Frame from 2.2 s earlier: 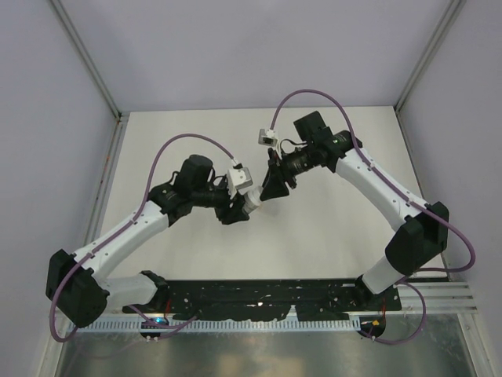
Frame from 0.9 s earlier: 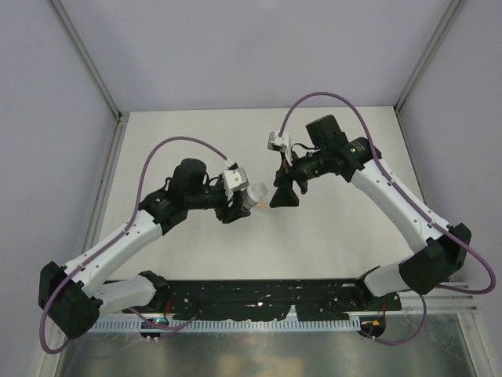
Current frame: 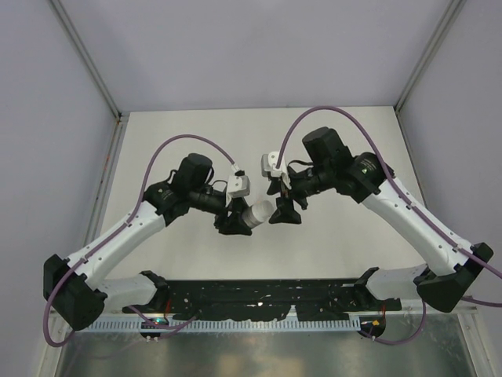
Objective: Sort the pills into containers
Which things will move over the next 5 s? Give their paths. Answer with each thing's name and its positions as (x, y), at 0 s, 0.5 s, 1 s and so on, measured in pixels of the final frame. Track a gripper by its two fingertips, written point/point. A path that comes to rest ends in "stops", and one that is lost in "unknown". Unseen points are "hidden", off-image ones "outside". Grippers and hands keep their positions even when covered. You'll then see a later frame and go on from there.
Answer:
white pill bottle: (256, 214) (256, 214) (256, 214) (254, 213) (251, 205) (248, 197) (249, 193) (249, 194) (251, 197) (252, 208) (253, 210)
robot's left gripper: (253, 217)/(253, 232) (254, 218)/(253, 233) (254, 217)/(253, 232) (251, 215)/(252, 230) (246, 208)/(250, 222) (238, 202)/(245, 216) (241, 196)/(249, 209) (244, 197)/(250, 210) (251, 203)/(252, 217) (252, 216)/(249, 228) (253, 218)/(250, 231)
robot's right gripper: (270, 220)/(267, 194) (267, 217)/(265, 198) (266, 216)/(264, 202) (264, 215)/(262, 202) (259, 205)/(260, 195) (253, 198)/(255, 193) (253, 197)/(256, 189) (264, 200)/(268, 185) (275, 207)/(275, 183) (267, 216)/(263, 190) (263, 216)/(259, 195)

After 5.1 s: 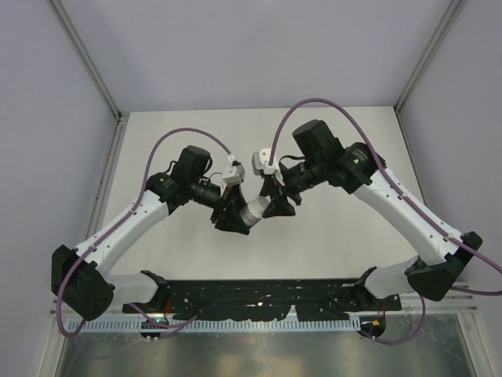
white pill bottle: (253, 210) (253, 211) (249, 208) (247, 200) (246, 195) (247, 192) (247, 191) (248, 194) (250, 204) (254, 215) (252, 213)
robot's left gripper: (253, 218)/(250, 231) (252, 219)/(250, 232) (247, 212)/(249, 226) (241, 203)/(247, 217) (236, 198)/(244, 212) (234, 195)/(243, 208) (236, 192)/(244, 206) (238, 194)/(246, 208) (249, 209)/(251, 223) (252, 220)/(251, 234) (253, 221)/(251, 235)
robot's right gripper: (263, 216)/(259, 197) (261, 213)/(258, 199) (258, 209)/(257, 196) (253, 200)/(255, 189) (252, 194)/(255, 187) (252, 191)/(255, 186) (254, 191)/(259, 182) (263, 196)/(266, 181) (273, 212)/(271, 185) (268, 220)/(263, 194) (264, 219)/(261, 203)

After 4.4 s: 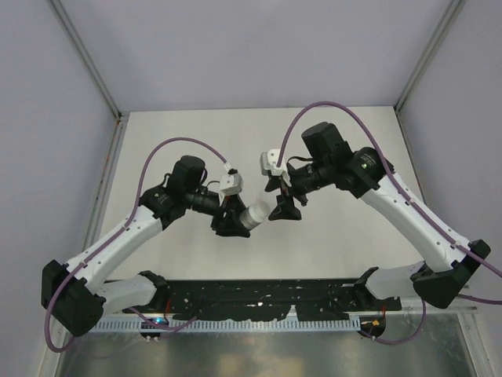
white pill bottle: (254, 215) (253, 214) (251, 212) (249, 206) (247, 197) (248, 192) (248, 192) (251, 205) (254, 216) (253, 214) (248, 208)
robot's left gripper: (252, 219)/(251, 233) (253, 221)/(251, 235) (251, 220)/(250, 234) (241, 207)/(246, 221) (236, 199)/(244, 213) (232, 192)/(241, 206) (232, 190)/(241, 204) (246, 205)/(249, 219) (252, 220)/(250, 234) (252, 220)/(250, 234) (242, 209)/(246, 223)
robot's right gripper: (269, 218)/(265, 191) (265, 220)/(262, 202) (262, 217)/(259, 204) (255, 205)/(256, 194) (253, 197)/(255, 191) (249, 192)/(254, 187) (257, 192)/(261, 180) (267, 208)/(265, 183) (265, 217)/(262, 198) (263, 217)/(260, 204) (257, 208)/(257, 197)

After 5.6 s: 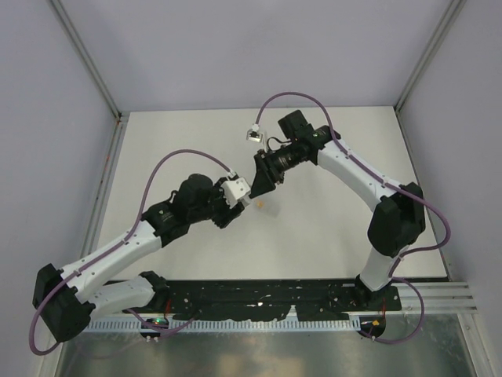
white pill bottle: (245, 199) (247, 193) (249, 199) (252, 210) (253, 213) (251, 211) (248, 204) (245, 198) stops
robot's left gripper: (232, 198)/(241, 212) (231, 190)/(240, 204) (241, 199)/(248, 214) (250, 212)/(251, 227) (251, 216)/(252, 231) (249, 214)/(250, 229) (241, 205)/(246, 219) (236, 196)/(244, 210) (240, 199)/(246, 213) (243, 203)/(249, 216) (244, 202)/(249, 215)
robot's right gripper: (250, 197)/(252, 192) (249, 198)/(254, 189) (264, 201)/(267, 179) (265, 217)/(263, 193) (263, 216)/(261, 200) (260, 215)/(258, 202) (255, 206)/(255, 195) (253, 206)/(255, 191) (253, 207)/(256, 188) (250, 206)/(253, 187) (247, 209)/(249, 192)

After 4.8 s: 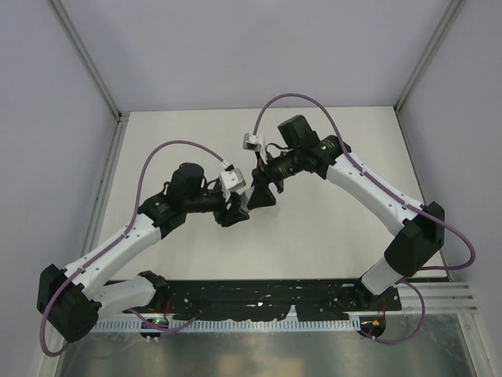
white pill bottle: (249, 199) (249, 199) (249, 199) (263, 184) (312, 164) (323, 166) (325, 165) (325, 165) hidden hidden hidden
robot's left gripper: (244, 202)/(249, 215) (244, 202)/(250, 216) (244, 201)/(250, 216) (239, 192)/(250, 219) (234, 188)/(248, 214) (235, 188)/(248, 214) (235, 190)/(248, 215) (232, 187)/(247, 212) (225, 182)/(242, 205) (222, 180)/(240, 202) (221, 180)/(239, 202)
robot's right gripper: (248, 207)/(251, 190) (246, 209)/(248, 195) (246, 208)/(248, 196) (263, 191)/(268, 179) (308, 166)/(320, 159) (318, 171)/(330, 164) (318, 171)/(335, 162) (313, 156)/(334, 143) (289, 189)/(306, 169) (292, 179)/(313, 162) (280, 202)/(296, 185)

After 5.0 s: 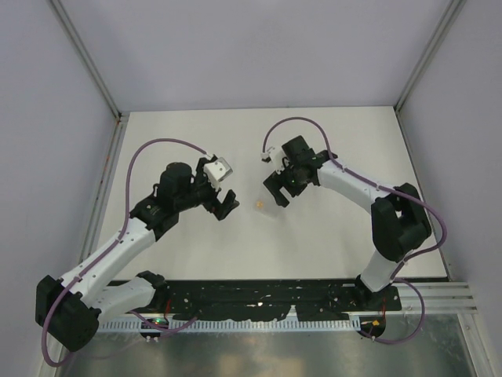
clear pill box with orange pills: (267, 207) hidden hidden hidden hidden (258, 198) (257, 202) (256, 201) (256, 199) (258, 197) (260, 194)
robot's left gripper: (221, 180)/(239, 202) (220, 180)/(238, 202) (220, 180)/(238, 201) (219, 179)/(238, 200) (206, 173)/(228, 187) (214, 165)/(234, 171) (230, 177)/(245, 175) (242, 178)/(252, 179) (249, 183)/(256, 185) (250, 186)/(257, 188) (251, 188)/(258, 190)
robot's right gripper: (279, 203)/(295, 186) (271, 220)/(283, 201) (272, 219)/(282, 204) (273, 217)/(279, 208) (273, 208)/(278, 197) (266, 209)/(269, 195) (266, 212)/(268, 199) (265, 211)/(268, 198) (265, 207)/(268, 194) (268, 204)/(271, 191) (269, 200)/(274, 186)

